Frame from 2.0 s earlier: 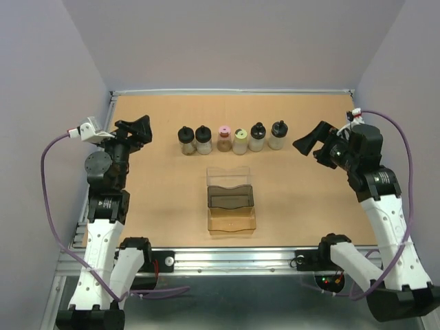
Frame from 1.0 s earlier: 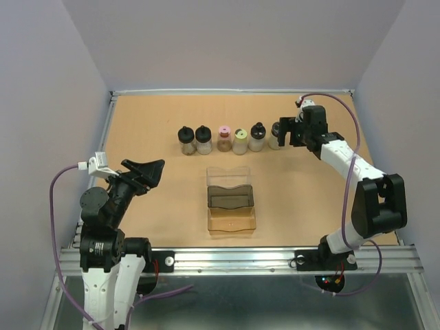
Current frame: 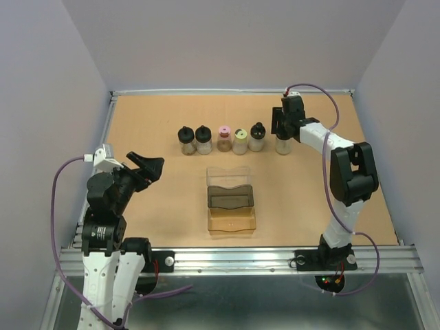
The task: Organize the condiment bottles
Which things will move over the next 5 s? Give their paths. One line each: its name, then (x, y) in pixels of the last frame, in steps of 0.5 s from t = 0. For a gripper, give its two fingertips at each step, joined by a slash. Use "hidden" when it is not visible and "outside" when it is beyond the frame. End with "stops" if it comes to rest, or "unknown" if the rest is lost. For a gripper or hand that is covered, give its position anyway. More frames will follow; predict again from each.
clear bottle with glossy black cap: (283, 140) (290, 138) (264, 162) (244, 172) stops
robot's right gripper: (275, 129)/(290, 129) (281, 124)/(296, 127) (251, 151)/(265, 148) (229, 161)/(243, 158) (227, 156)/(242, 153) (228, 162)/(242, 159) (227, 160)/(249, 156) (248, 134)/(272, 134) (251, 139)/(273, 136) (247, 135)/(269, 133) (253, 133)/(268, 132)

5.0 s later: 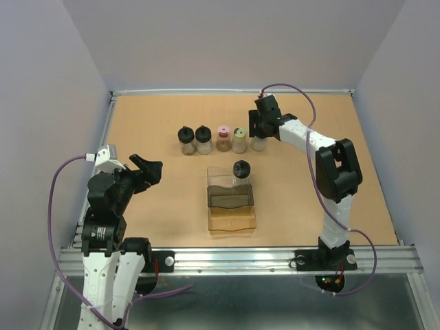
white bottle with glossy black cap: (260, 136) (256, 136) (229, 153) (218, 162) (218, 164) (217, 167) (218, 172) (219, 175) stops
robot's left gripper: (141, 170)/(160, 162) (141, 169)/(160, 161) (142, 166)/(160, 158) (142, 166)/(160, 157) (142, 166)/(160, 157) (141, 166)/(160, 157) (141, 166)/(159, 157) (141, 166)/(159, 157) (142, 164)/(161, 156) (155, 151)/(175, 145) (173, 136)/(194, 135)
robot's right gripper: (253, 133)/(268, 132) (254, 114)/(271, 112) (208, 155)/(221, 146) (208, 163)/(222, 155) (205, 164)/(219, 155) (207, 167)/(221, 158) (208, 172)/(222, 163) (206, 173)/(224, 163) (210, 155)/(232, 144) (252, 132)/(280, 130) (271, 149)/(299, 149)

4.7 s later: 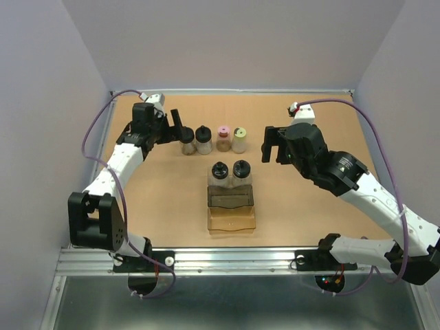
black-capped brown spice bottle: (187, 140) (187, 140) (187, 140) (181, 137) (172, 133) (201, 194) (228, 196) (240, 192) hidden hidden (243, 195)
robot's left gripper: (165, 136)/(185, 132) (171, 135)/(192, 136) (174, 139)/(194, 141) (177, 131)/(192, 133) (160, 127)/(178, 126) (187, 184)/(204, 184) (217, 186)/(235, 186) (231, 181)/(249, 181) (231, 185)/(249, 185) (233, 187)/(252, 188) (234, 184)/(258, 184)
robot's right gripper: (262, 146)/(290, 144) (274, 151)/(302, 151) (270, 152)/(298, 151) (269, 152)/(297, 152) (269, 153)/(297, 153) (272, 156)/(300, 157) (275, 155)/(303, 156) (277, 156)/(304, 157) (278, 159)/(305, 160) stops

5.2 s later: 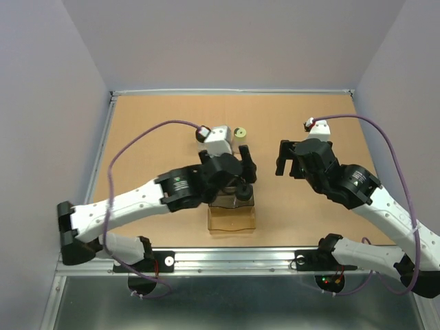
black-capped white spice bottle: (203, 140) (203, 140) (203, 140) (203, 140) (203, 140) (200, 140) (203, 150) (210, 189) (218, 192) (223, 195) (223, 195)
robot's left gripper: (228, 167)/(253, 165) (185, 136)/(209, 138) (190, 125)/(207, 136) (196, 127)/(210, 138) (199, 133)/(211, 143) (195, 133)/(207, 140) (193, 142)/(210, 145) (198, 182)/(216, 181) (206, 184)/(225, 182) (211, 189)/(229, 187) (212, 192)/(230, 190)
robot's right gripper: (278, 160)/(305, 160) (275, 161)/(303, 160) (272, 157)/(300, 157) (267, 153)/(295, 153) (270, 148)/(298, 148) (270, 148)/(297, 148) (272, 150)/(300, 150) (275, 152)/(303, 153) (277, 157)/(304, 158) (275, 158)/(302, 158) (274, 159)/(301, 159)

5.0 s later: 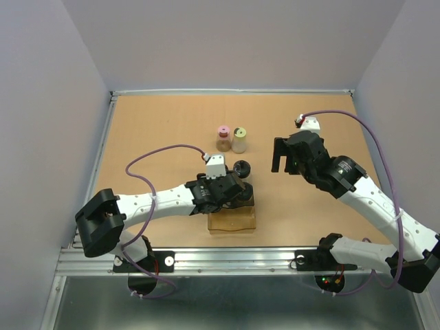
yellow-capped bottle: (239, 140) (239, 140) (239, 140) (239, 140) (240, 140) (267, 129) (279, 176) (264, 207) (248, 218) stops
robot's left gripper: (212, 192)/(230, 190) (211, 189)/(235, 185) (190, 174)/(212, 167) (173, 179)/(193, 170) (170, 179)/(191, 171) (176, 176)/(198, 169) (191, 170)/(215, 166) (180, 149)/(203, 144) (167, 146)/(190, 140) (164, 148)/(187, 141) (163, 148)/(187, 141)
robot's right gripper: (274, 159)/(301, 159) (262, 158)/(288, 155) (235, 145)/(258, 138) (229, 148)/(248, 140) (232, 139)/(244, 135) (260, 124)/(275, 123) (273, 179)/(286, 177) (257, 212)/(268, 207) (238, 216)/(250, 210) (238, 208)/(251, 203) (239, 214)/(252, 208)

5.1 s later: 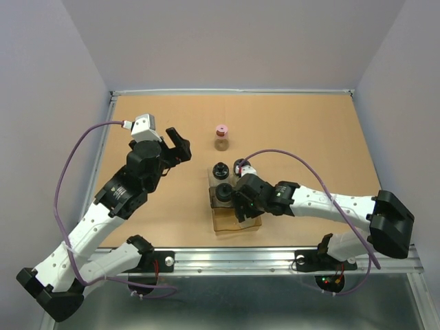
pink-capped bottle: (221, 138) (221, 138) (221, 138) (221, 138) (221, 138) (221, 138) (220, 137) (199, 128) (193, 167) (218, 205) (227, 213)
robot's left gripper: (163, 148)/(187, 141) (169, 145)/(193, 141) (200, 120)/(222, 123) (213, 121)/(232, 127) (215, 125)/(232, 131) (214, 127)/(230, 132) (217, 129)/(227, 132) (194, 115)/(206, 117) (186, 164)/(199, 164) (211, 199)/(225, 200) (220, 202)/(234, 203)
robot's right gripper: (236, 215)/(253, 208) (235, 210)/(256, 200) (251, 177)/(277, 171) (270, 157)/(297, 157) (270, 156)/(297, 155) (270, 155)/(296, 155) (269, 155)/(296, 155) (269, 154)/(295, 156) (270, 151)/(294, 155) (272, 157)/(296, 162) (275, 158)/(299, 163)

